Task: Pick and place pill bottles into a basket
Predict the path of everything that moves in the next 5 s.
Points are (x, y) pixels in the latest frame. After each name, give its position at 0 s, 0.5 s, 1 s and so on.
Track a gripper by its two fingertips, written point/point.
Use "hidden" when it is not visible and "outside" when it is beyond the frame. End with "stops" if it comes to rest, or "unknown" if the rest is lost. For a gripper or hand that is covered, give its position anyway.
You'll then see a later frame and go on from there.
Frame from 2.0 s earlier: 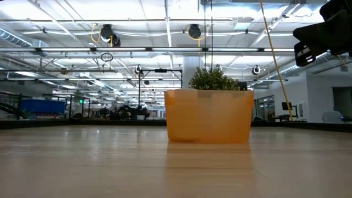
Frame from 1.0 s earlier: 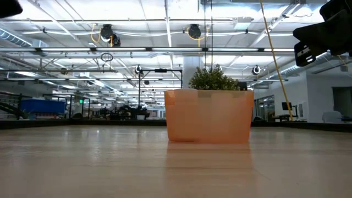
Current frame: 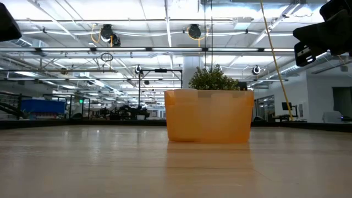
large white pill bottle: hidden (19, 94) (68, 100) (107, 73) (157, 31) (191, 39) (212, 60) (214, 92) (213, 106) (215, 114) (215, 114)
robot's left gripper: outside outside (83, 110)/(69, 104) (123, 84)/(118, 75) (163, 35)/(165, 20) (197, 46)/(200, 31) (211, 68)/(216, 53) (216, 101)/(222, 92) (214, 108)/(221, 100) (220, 97)/(227, 84) (174, 40)/(172, 23)

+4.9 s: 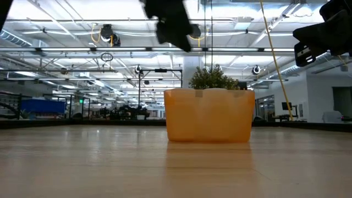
robot's left gripper: (191, 50)/(191, 34) outside outside outside outside outside outside outside outside outside outside

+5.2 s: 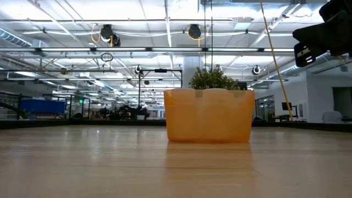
small white pill bottle: hidden hidden hidden hidden (86, 109) (103, 108) (131, 92) (159, 75) (174, 76) (180, 90) hidden
robot's left gripper: outside outside outside outside (84, 75)/(84, 73) (117, 95)/(120, 95) (140, 74)/(144, 72) (168, 57)/(172, 55) (186, 58)/(189, 52) (189, 77)/(192, 73) (193, 91)/(195, 88)

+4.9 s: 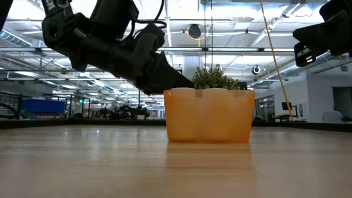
robot's left gripper: (192, 89)/(195, 86) (196, 95)/(199, 92) (197, 92)/(201, 85) (180, 44)/(179, 40) (132, 37)/(132, 37) (78, 51)/(73, 48) (78, 35)/(76, 33) (75, 40)/(73, 38) (72, 39)/(69, 37) stops
robot's right gripper: (295, 37)/(295, 37) (294, 37)/(294, 37) (295, 37)/(295, 37) (295, 37)/(295, 37) (294, 37)/(294, 37) (295, 37)/(295, 37) (292, 24)/(292, 24) (312, 19)/(312, 19) (310, 23)/(310, 23) (309, 29)/(309, 29) (309, 21)/(309, 21)

